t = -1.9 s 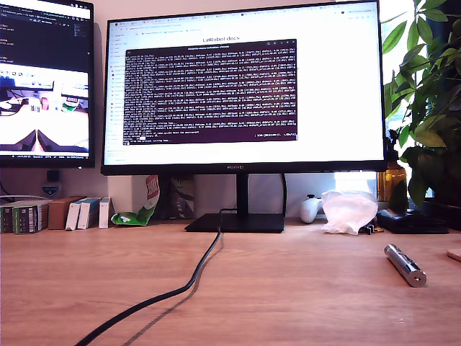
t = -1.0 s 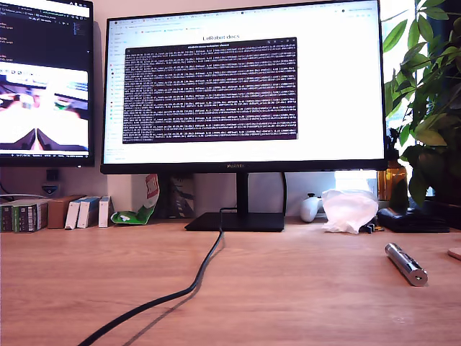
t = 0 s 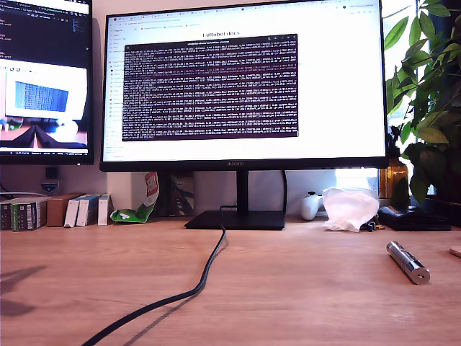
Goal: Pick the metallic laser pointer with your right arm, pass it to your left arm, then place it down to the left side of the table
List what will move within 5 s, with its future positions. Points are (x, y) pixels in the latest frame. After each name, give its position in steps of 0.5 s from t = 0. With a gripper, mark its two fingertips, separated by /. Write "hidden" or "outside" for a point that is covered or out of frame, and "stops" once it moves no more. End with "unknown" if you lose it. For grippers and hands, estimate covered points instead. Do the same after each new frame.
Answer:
metallic laser pointer: (408, 262) (408, 262) (408, 262) (408, 262) (408, 262) (406, 263) (392, 258) (292, 170) (190, 83) (152, 37) (128, 16)
left gripper: outside (22, 73)/(19, 80) (26, 73)/(23, 80) (29, 73)/(25, 81) (29, 74)/(25, 81) (30, 70)/(26, 77) (31, 67)/(28, 75) (70, 45)/(67, 58) (99, 27)/(97, 56) (133, 38)/(128, 70) (144, 23)/(141, 55)
right gripper: outside (406, 188)/(447, 202) (391, 220)/(435, 231) (390, 245)/(436, 254) (388, 256)/(428, 263) (385, 262)/(418, 265) (378, 260)/(400, 261) (287, 153)/(305, 159) (181, 81)/(196, 89) (144, 31)/(158, 42) (121, 10)/(134, 19)

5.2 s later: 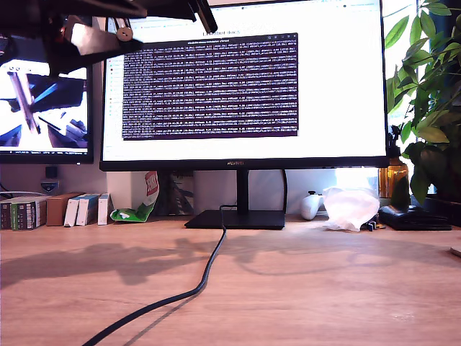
metallic laser pointer: (120, 11) (112, 8) (108, 7) (106, 9) (90, 30) (77, 80) (65, 106) (46, 135) (21, 171) (9, 221) (6, 234)
left gripper: (146, 13)/(143, 46) (147, 20)/(146, 37) (146, 20)/(144, 33) (143, 24)/(141, 36) (125, 57)/(122, 67) (95, 135)/(91, 142) (74, 158)/(70, 164) (61, 172)/(57, 178) outside outside outside
right gripper: (113, 4)/(127, 13) (106, 2)/(120, 8) (103, 1)/(116, 5) (115, 0)/(126, 12) (153, 0)/(155, 10) (180, 0)/(184, 1) outside outside outside outside outside

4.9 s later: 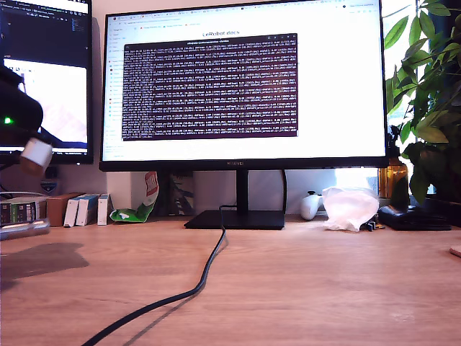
metallic laser pointer: (7, 232) (3, 241) (6, 275) (7, 278) (7, 278) stops
left gripper: outside outside outside (32, 125)/(28, 127) (67, 59)/(64, 63) (64, 17)/(61, 21) (58, 26)/(54, 31) (17, 37)/(14, 44) outside outside outside

